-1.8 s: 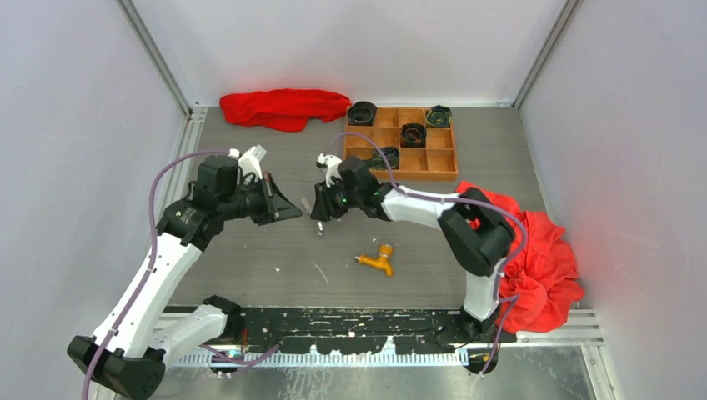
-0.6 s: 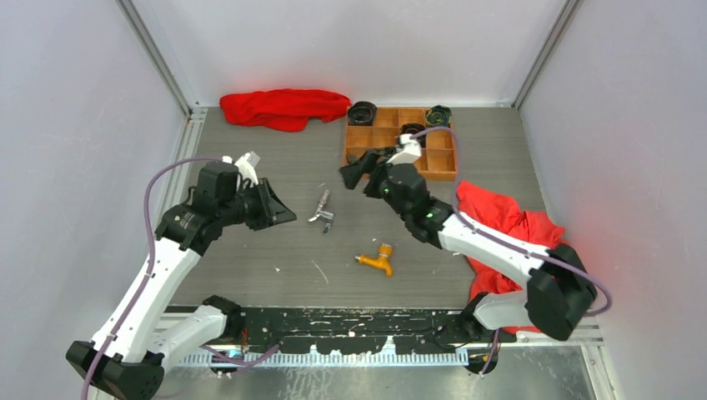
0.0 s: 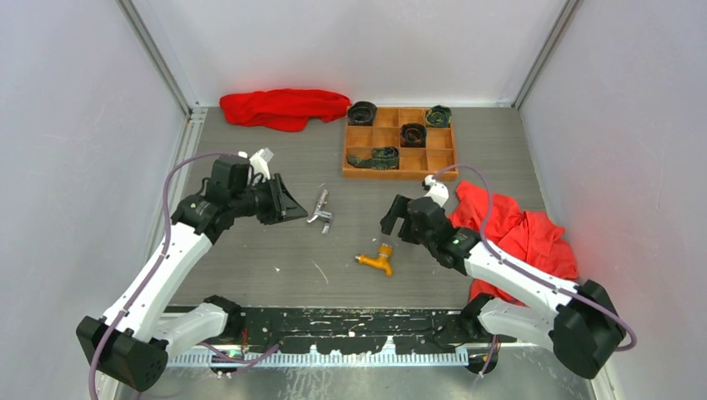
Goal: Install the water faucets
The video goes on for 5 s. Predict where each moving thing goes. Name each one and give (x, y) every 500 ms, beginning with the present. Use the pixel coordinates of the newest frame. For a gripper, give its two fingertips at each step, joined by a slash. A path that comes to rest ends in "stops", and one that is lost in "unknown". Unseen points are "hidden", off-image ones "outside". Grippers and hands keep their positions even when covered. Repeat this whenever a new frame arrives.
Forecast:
orange faucet: (377, 261) (376, 261) (375, 262) (372, 257) (359, 237) (355, 238) (355, 234) (358, 224) (363, 223) (376, 217) (411, 208)
robot's left gripper: (302, 214)/(306, 213) (298, 223)/(312, 218) (296, 231)/(312, 225) (295, 235)/(314, 226) (320, 237)/(335, 229) (341, 245)/(348, 243) (343, 239)/(346, 239) (344, 230)/(347, 228) (347, 227)/(349, 225) (318, 222)/(340, 213) (316, 228)/(342, 230)
robot's right gripper: (383, 222)/(411, 229) (379, 243)/(398, 250) (374, 248)/(395, 255) (376, 249)/(389, 253) (357, 224)/(369, 224) (351, 225)/(362, 224) (354, 215)/(371, 216) (355, 229)/(358, 230) (354, 228)/(353, 229) (369, 221)/(371, 223) (404, 213)/(411, 215)

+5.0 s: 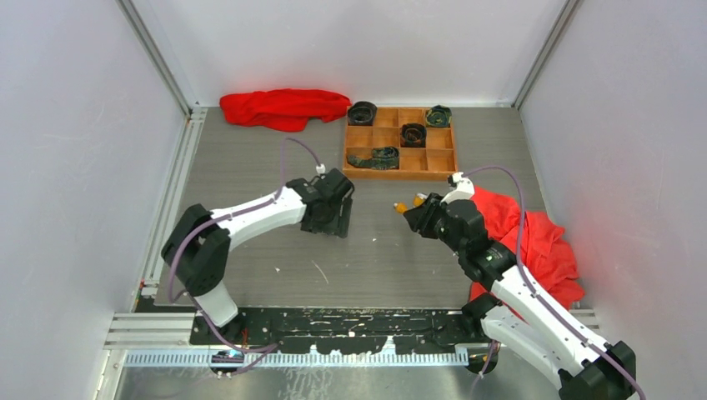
orange faucet: (414, 208) (422, 202) (420, 205) (418, 207) (418, 207) (413, 222) (412, 229) (415, 227) (416, 231) (415, 238) (414, 246)
robot's left gripper: (317, 230)/(341, 233) (323, 235)/(338, 237) (319, 224)/(335, 226) (327, 218)/(329, 219) (343, 223)/(345, 223) (355, 232)/(355, 231) (356, 226)/(356, 225) (355, 220)/(355, 219) stops
robot's right gripper: (406, 213)/(414, 215) (415, 209)/(423, 209) (414, 211)/(423, 211) (411, 213)/(420, 213) (412, 212)/(420, 212) (404, 230)/(412, 231) (401, 233)/(426, 237) (379, 200)/(400, 203) (360, 197)/(368, 205) (358, 199)/(360, 205) (355, 201)/(356, 207)

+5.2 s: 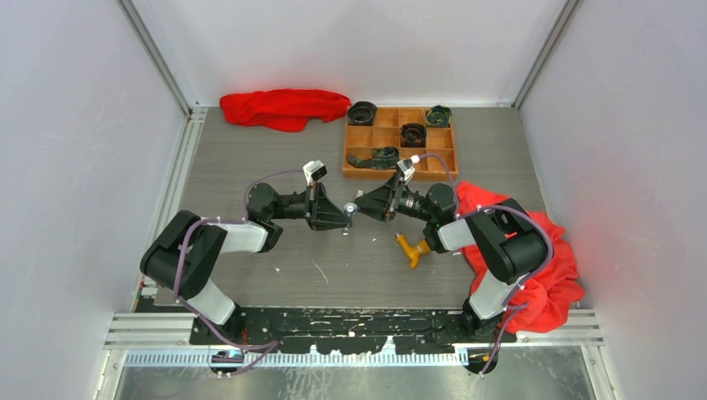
silver metal faucet fitting: (351, 211) (356, 206) (359, 202) (360, 199) (362, 195) (361, 194) (337, 191) (327, 197) (307, 210) (305, 217) (307, 218)
robot's left gripper: (352, 222)/(352, 221) (350, 220)/(345, 209) (317, 192)/(330, 203) (330, 229)/(355, 236) (345, 208)/(369, 214) (359, 205)/(362, 205) (330, 199)/(334, 199) (315, 201)/(317, 201) (296, 214)/(300, 215) (302, 222)/(306, 223) (302, 224)/(307, 225)
robot's right gripper: (355, 200)/(355, 207) (360, 198)/(359, 202) (382, 186)/(383, 193) (380, 192)/(381, 200) (379, 193)/(380, 201) (377, 194)/(378, 203) (372, 184)/(377, 207) (364, 224)/(375, 213) (358, 225)/(377, 205) (373, 216)/(397, 201) (374, 217)/(399, 202)

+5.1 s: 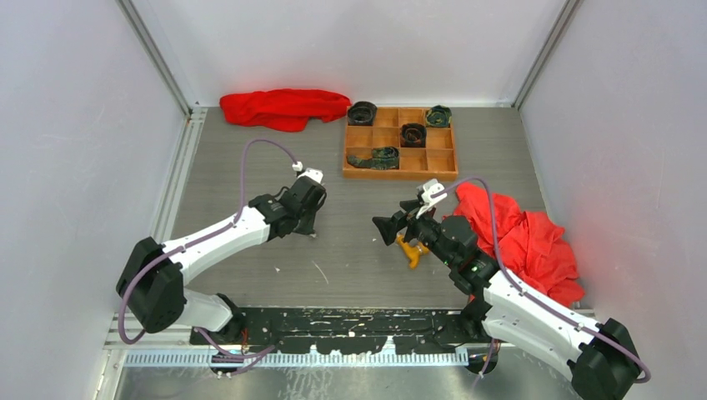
silver metal faucet fitting: (307, 218) (319, 214) (335, 208) (335, 208) (335, 209) (334, 212) stops
orange faucet: (413, 250) (413, 250) (413, 250) (413, 250) (413, 250) (413, 250) (409, 248) (404, 247) (384, 232) (371, 235) (371, 237)
robot's left gripper: (303, 223)/(308, 224) (300, 222)/(313, 225) (300, 219)/(314, 222) (304, 221)/(318, 223) (312, 214)/(334, 221) (320, 209)/(334, 217) (326, 231)/(341, 238) (318, 212)/(339, 217) (326, 220)/(345, 219) (346, 231)/(361, 227) (355, 236)/(365, 235)
robot's right gripper: (374, 217)/(399, 203) (375, 217)/(400, 203) (380, 217)/(407, 208) (406, 226)/(435, 232) (419, 231)/(446, 245) (423, 233)/(449, 249) (422, 237)/(449, 252) (414, 243)/(428, 253) (391, 226)/(405, 230) (368, 223)/(379, 221) (367, 225)/(378, 222)

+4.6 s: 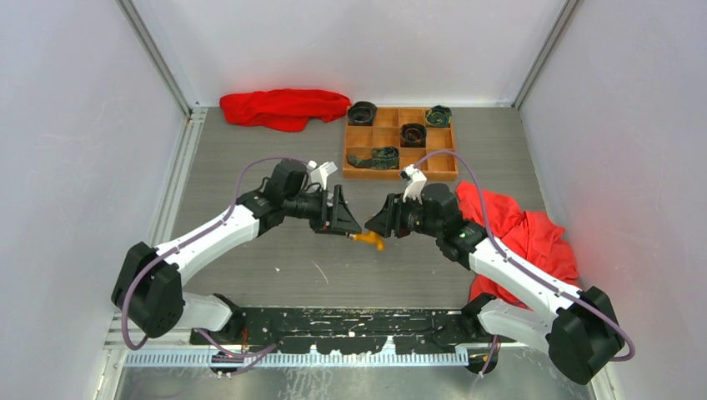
orange faucet: (369, 238) (372, 236) (373, 231) (375, 225) (377, 219) (377, 218) (378, 218) (390, 210) (414, 200) (416, 212) (417, 214)
robot's left gripper: (348, 233)/(361, 230) (359, 240)/(366, 239) (360, 237)/(364, 237) (363, 229)/(366, 229) (364, 227)/(366, 227) (366, 225)/(367, 225) (366, 228)/(367, 227) (352, 226)/(365, 226) (323, 229)/(348, 233) (327, 224)/(348, 230) (329, 226)/(344, 231)
robot's right gripper: (367, 224)/(378, 221) (367, 225)/(378, 222) (369, 217)/(385, 215) (374, 226)/(376, 224) (375, 224)/(372, 226) (372, 225)/(369, 228) (371, 225)/(369, 227) (382, 215)/(382, 216) (404, 211)/(410, 213) (407, 217)/(413, 219) (408, 218)/(414, 220)

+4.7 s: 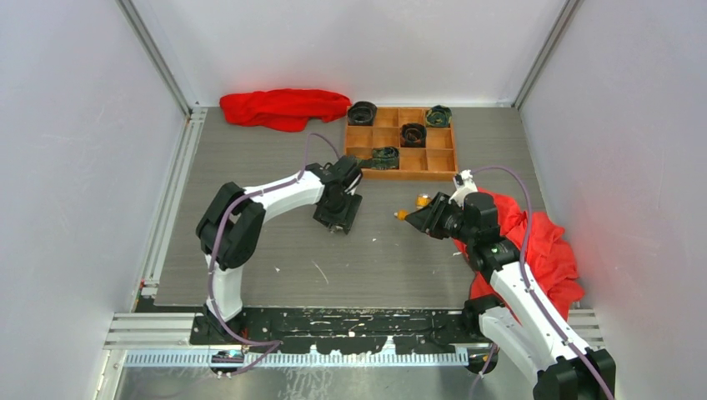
silver metal faucet fitting: (336, 215) (336, 215) (336, 215) (334, 205) (319, 188) (304, 180) stops
orange faucet: (416, 213) (417, 214) (417, 214) (415, 206) (391, 204) (352, 226) (333, 235) (321, 236) (317, 232) (315, 227) (313, 223)
robot's left gripper: (329, 225)/(347, 231) (328, 227)/(343, 232) (329, 225)/(345, 230) (334, 226)/(343, 228) (325, 180)/(333, 175) (313, 191)/(316, 182) (308, 191)/(310, 182) (314, 195)/(316, 186) stops
robot's right gripper: (407, 218)/(413, 220) (408, 218)/(414, 220) (408, 218)/(414, 220) (406, 220)/(412, 221) (399, 203)/(405, 198) (349, 227)/(355, 218) (343, 222)/(348, 217) (328, 228)/(330, 225) (322, 226)/(324, 222) (322, 218)/(324, 215) (320, 216)/(323, 212)

